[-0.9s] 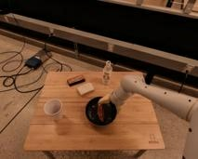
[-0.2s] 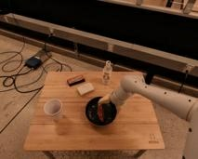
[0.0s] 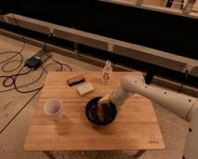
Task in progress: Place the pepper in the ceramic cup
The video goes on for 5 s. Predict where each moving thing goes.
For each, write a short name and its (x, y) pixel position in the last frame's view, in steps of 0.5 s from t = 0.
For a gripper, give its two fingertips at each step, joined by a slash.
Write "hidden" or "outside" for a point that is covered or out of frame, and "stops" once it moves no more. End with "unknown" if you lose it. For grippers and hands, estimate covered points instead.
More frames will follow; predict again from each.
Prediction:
robot's right gripper: (115, 114)/(98, 106) (115, 114)/(98, 106) (115, 114)/(98, 105) (121, 109)/(102, 103) (114, 109)/(94, 106) (109, 112)/(88, 110) (109, 113)/(89, 112) (110, 114)/(91, 113) (108, 114)/(94, 114) (102, 114)/(100, 114) (101, 112)/(100, 112)

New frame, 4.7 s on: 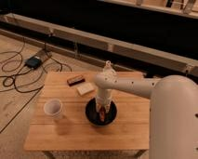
red chili pepper: (102, 113) (99, 111) (96, 108) (88, 106) (77, 103) (67, 103) (58, 104) (52, 104) (51, 103) (51, 104) (52, 105)
robot's right gripper: (102, 114)/(100, 114) (100, 111)/(99, 111) (95, 109)/(94, 109) (87, 107)/(85, 107) (76, 104)/(74, 105) (65, 105)/(63, 105) (55, 107)/(54, 107) (48, 106)/(47, 107) (46, 105)/(45, 106) (48, 104)/(46, 106) (52, 102)/(40, 110)

